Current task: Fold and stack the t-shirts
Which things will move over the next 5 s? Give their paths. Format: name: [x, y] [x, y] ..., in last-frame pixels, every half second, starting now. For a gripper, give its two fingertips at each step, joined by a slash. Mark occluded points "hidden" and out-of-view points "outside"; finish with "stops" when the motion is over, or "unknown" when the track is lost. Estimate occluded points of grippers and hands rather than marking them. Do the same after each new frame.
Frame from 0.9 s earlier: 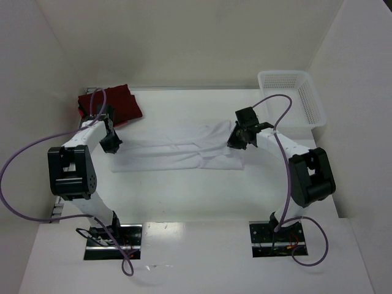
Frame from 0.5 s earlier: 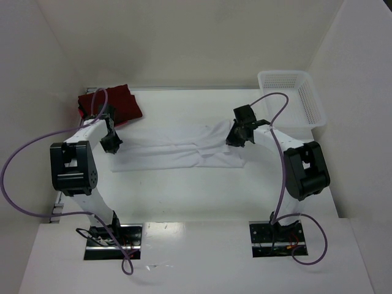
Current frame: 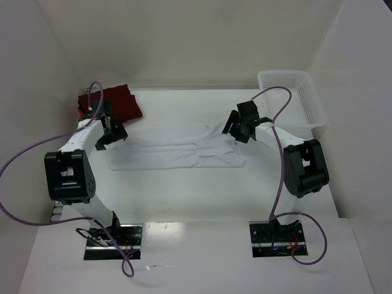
robot's left gripper: [106, 148]/[123, 140] [118, 138]/[136, 130] [126, 145]/[144, 138] [127, 147]/[145, 141] [129, 148]/[146, 143] [126, 131]/[144, 131] [132, 136]/[146, 144] [138, 138]/[149, 147] [147, 148]/[159, 157] [141, 155]/[155, 162] [134, 157]/[151, 163]
robot's right gripper: [224, 132]/[236, 138] [223, 146]/[235, 152] [222, 150]/[228, 153] [223, 138]/[223, 139] [208, 117]/[222, 123] [215, 115]/[232, 123] [218, 124]/[234, 134] [218, 128]/[234, 138] [220, 140]/[236, 150] [214, 146]/[230, 155] [211, 136]/[226, 145]

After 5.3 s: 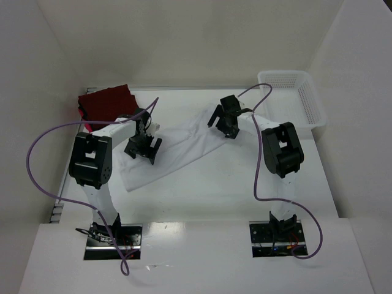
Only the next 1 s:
white t-shirt: [173, 149] [178, 151] [186, 157]
robot's left gripper: [136, 159]/[153, 164] [147, 171]/[165, 175] [166, 188]/[183, 193]
robot's right gripper: [211, 127]/[226, 135] [210, 119]/[226, 126] [207, 113]/[222, 119]

